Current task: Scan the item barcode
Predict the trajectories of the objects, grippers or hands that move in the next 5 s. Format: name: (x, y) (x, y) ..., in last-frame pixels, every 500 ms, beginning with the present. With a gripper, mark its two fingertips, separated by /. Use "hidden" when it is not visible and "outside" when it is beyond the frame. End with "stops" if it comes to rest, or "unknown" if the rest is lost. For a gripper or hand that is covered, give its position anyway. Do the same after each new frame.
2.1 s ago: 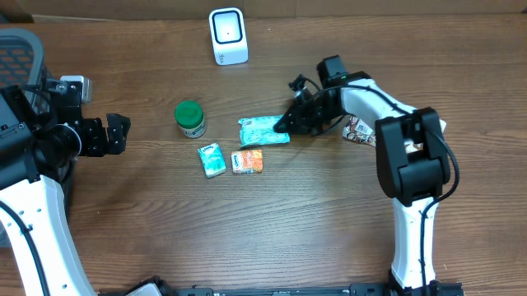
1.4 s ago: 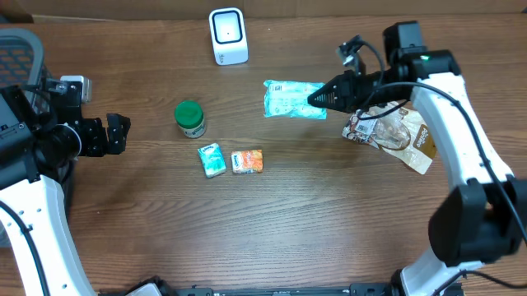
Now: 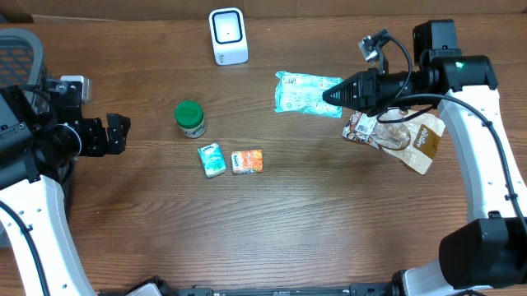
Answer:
large teal wipes pack: (309, 95) (306, 83) (278, 4) (254, 2) (246, 15) (244, 20) (242, 20) (243, 25) (276, 23) (341, 31) (391, 96)
robot's right gripper: (326, 98)/(326, 98) (322, 80)/(323, 80) (293, 10)/(293, 10) (263, 2)/(263, 2) (251, 21)/(251, 21) (247, 23)/(247, 22) (245, 27)/(245, 27) (244, 21)/(244, 21) (266, 4)/(267, 3) (396, 65)/(396, 65) (414, 110)/(414, 110)

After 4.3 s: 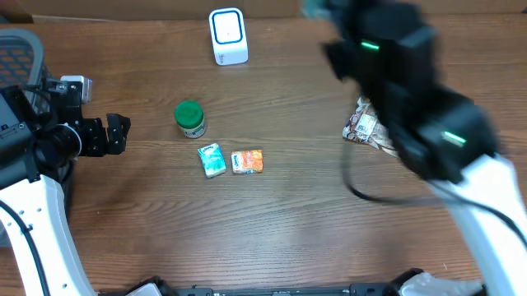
large teal wipes pack: (321, 5) (371, 70) (400, 114) (398, 126) stops
orange tissue pack: (247, 161) (247, 161) (247, 161) (247, 161) (247, 161) (247, 161) (247, 161) (247, 161) (248, 162) (249, 168) (272, 110)
robot's right gripper: (352, 17)/(352, 17) (413, 97)/(413, 97) (410, 125)/(413, 127) (396, 114)/(421, 130) (323, 112)/(343, 117) (278, 135)/(294, 131) (268, 132)/(284, 118) (254, 145)/(264, 133) (254, 154)/(261, 146) (260, 162)/(260, 162) (282, 118)/(282, 118)

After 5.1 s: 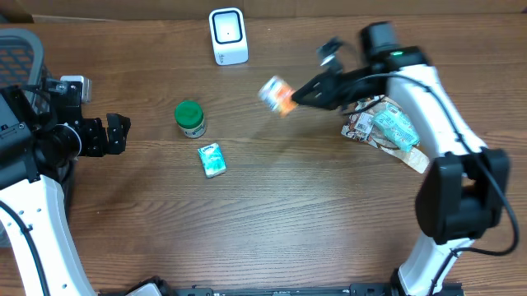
orange tissue pack: (278, 95) (298, 70) (298, 71) (292, 91) (290, 98) hidden hidden (225, 14) (220, 16) (234, 12) (281, 49)
robot's right gripper: (295, 99)/(295, 99) (313, 81)/(313, 81) (313, 81)/(313, 81) (306, 100)/(306, 100) (296, 80)/(296, 80) (246, 8)/(246, 8) (241, 24)/(241, 24) (239, 23)/(239, 23) (232, 24)/(232, 24) (253, 17)/(253, 17) (364, 78)/(365, 78)

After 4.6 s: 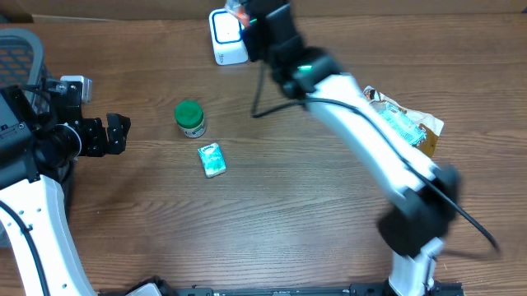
orange tissue pack: (238, 11) (292, 58) (346, 106) (356, 116) (356, 118) (356, 118) (356, 118) hidden hidden hidden (356, 118)
robot's right gripper: (267, 22)/(267, 22) (373, 86)/(373, 86) (369, 115)/(375, 118) (366, 120)/(380, 128) (363, 98)/(380, 106) (317, 108)/(335, 114) (296, 123)/(315, 127) (295, 129)/(314, 133) (272, 136)/(291, 138) (242, 141)/(261, 141) (223, 155)/(237, 158)

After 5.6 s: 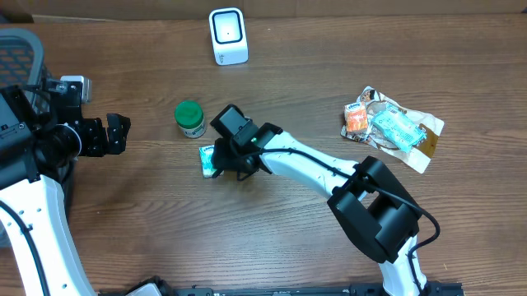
small teal tissue pack: (212, 161) (212, 161) (212, 161) (216, 159) (223, 155) (242, 135) (271, 102) (279, 97) (289, 88) (311, 76) (280, 90)
robot's right gripper: (216, 161)/(234, 163) (210, 159)/(228, 162) (216, 164)/(228, 166) (217, 169)/(224, 170) (223, 172)/(223, 172) (248, 139)/(248, 139) (284, 111)/(284, 111) (286, 109)/(286, 109) (293, 101)/(293, 101) (318, 90)/(318, 90) (288, 100)/(288, 100)

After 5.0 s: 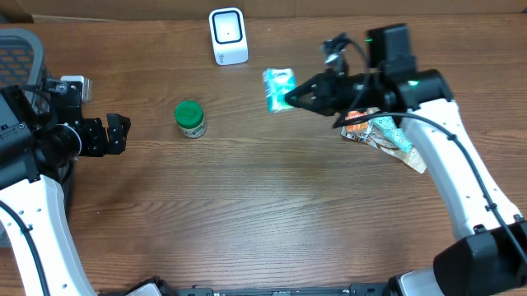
small teal tissue pack: (280, 90) (238, 20) (239, 9) (233, 12) (231, 16) (233, 18) (317, 54) (379, 96) (382, 105) stops
robot's right gripper: (288, 100)/(288, 100) (249, 12)/(250, 12) (248, 16)/(248, 16) (239, 18)/(239, 18) (238, 19)/(238, 19) (239, 29)/(239, 29) (359, 61)/(359, 61) (387, 112)/(387, 113) (383, 113)/(400, 122) (389, 94)/(415, 104) (353, 80)/(381, 87)

